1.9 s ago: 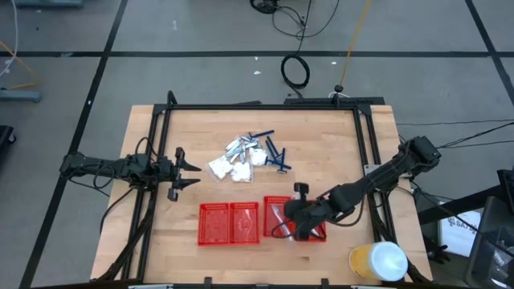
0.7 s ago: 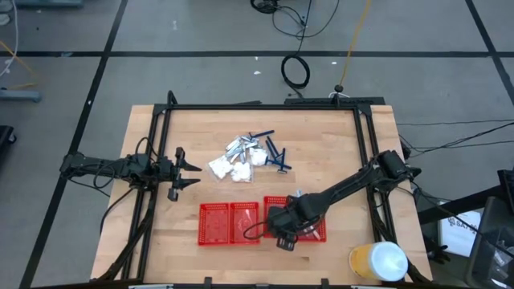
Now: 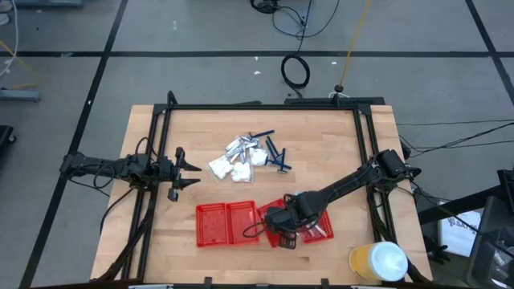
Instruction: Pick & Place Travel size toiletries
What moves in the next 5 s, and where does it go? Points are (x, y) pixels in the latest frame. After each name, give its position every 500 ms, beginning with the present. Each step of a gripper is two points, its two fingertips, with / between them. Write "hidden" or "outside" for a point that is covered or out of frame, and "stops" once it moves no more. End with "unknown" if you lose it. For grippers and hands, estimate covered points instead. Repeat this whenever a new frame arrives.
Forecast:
toothbrush in clear wrapper: hidden (284, 221) (292, 219) (300, 218) (305, 217) (306, 217) (304, 217) (300, 218) stops
robot's right gripper: (284, 226)/(284, 226) (288, 221)/(288, 221) (313, 214)/(313, 214) (308, 222)/(310, 218) (314, 215)/(317, 208) (341, 209)/(341, 209) (329, 219)/(329, 219) (322, 222)/(323, 222) (314, 223)/(314, 223) (303, 210)/(303, 210) (310, 164)/(310, 164)

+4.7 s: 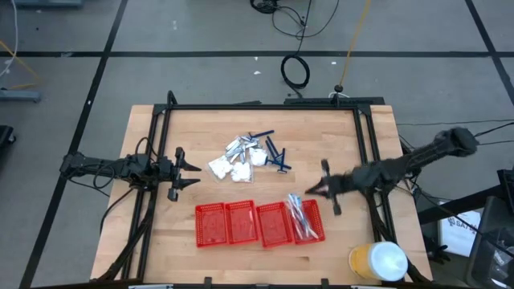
robot's left gripper: (202, 170)/(201, 180) (202, 170)/(201, 180) (201, 164)/(201, 173) (203, 152)/(205, 161) (202, 143)/(205, 151) stops
robot's right gripper: (305, 194)/(305, 194) (312, 152)/(312, 152) (318, 142)/(318, 142) (321, 141)/(321, 141) (295, 153)/(296, 151) (285, 167)/(287, 161) (287, 169)/(288, 164) (286, 174)/(287, 169) (285, 177)/(286, 172) (286, 172)/(287, 171) (272, 154)/(273, 153)

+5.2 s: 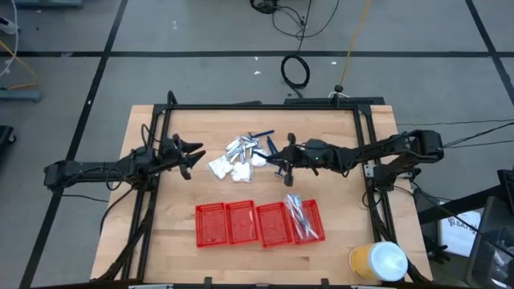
blue disposable razor: (264, 157) (270, 206) (272, 214) (274, 222) (275, 227) stops
robot's right gripper: (266, 159)/(266, 158) (276, 208)/(275, 207) (281, 223)/(281, 222) (281, 225)/(279, 219) (272, 204)/(270, 196) (273, 152)/(275, 145) (264, 137)/(266, 130) (273, 146)/(275, 140) (268, 136)/(269, 130) (271, 135)/(272, 129) (272, 139)/(272, 138)

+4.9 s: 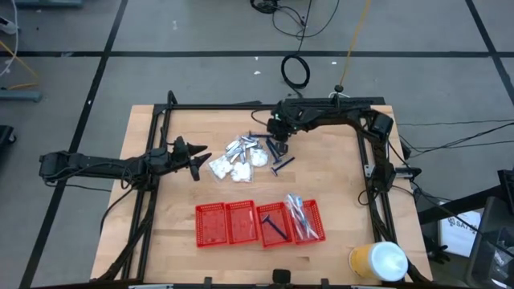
blue disposable razor: (261, 136) (261, 135) (260, 135) (262, 133) (264, 169) (270, 206) (267, 222) (273, 222) stops
robot's right gripper: (272, 139)/(273, 137) (269, 141)/(271, 133) (269, 139)/(270, 133) (270, 137)/(270, 137) (271, 169)/(271, 168) (277, 213)/(278, 212) (276, 230)/(277, 226) (272, 223)/(274, 213) (273, 182)/(274, 174) (286, 163)/(286, 156) (287, 166)/(286, 160)

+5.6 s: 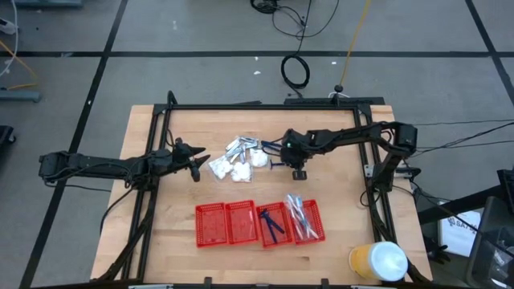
blue disposable razor: (283, 164) (280, 159) (271, 201) (271, 219) (272, 227) stops
robot's right gripper: (292, 166)/(292, 166) (285, 160)/(285, 160) (275, 203)/(275, 202) (275, 231)/(275, 230) (277, 231)/(278, 231) (277, 232)/(278, 230) (270, 230)/(271, 223) (262, 202)/(263, 194) (269, 167)/(272, 160) (276, 149)/(279, 143) (276, 150)/(278, 144)

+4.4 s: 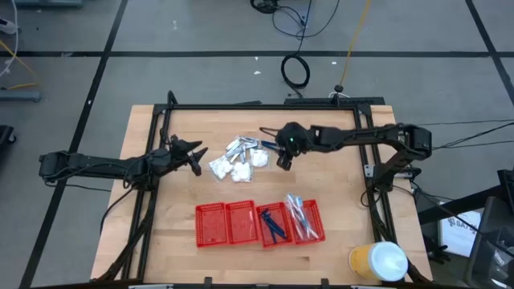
blue disposable razor: (274, 149) (274, 149) (274, 149) (274, 150) (272, 152) (270, 148) (266, 140) (265, 154) (266, 178) (268, 204) (268, 221)
robot's right gripper: (275, 152)/(278, 146) (278, 149)/(280, 143) (275, 153)/(277, 147) (276, 157)/(277, 153) (277, 156)/(277, 155) (274, 153)/(274, 152) (270, 143)/(270, 142) (269, 155)/(269, 153) (269, 190)/(269, 189) (275, 211)/(275, 210) (271, 229)/(271, 228)

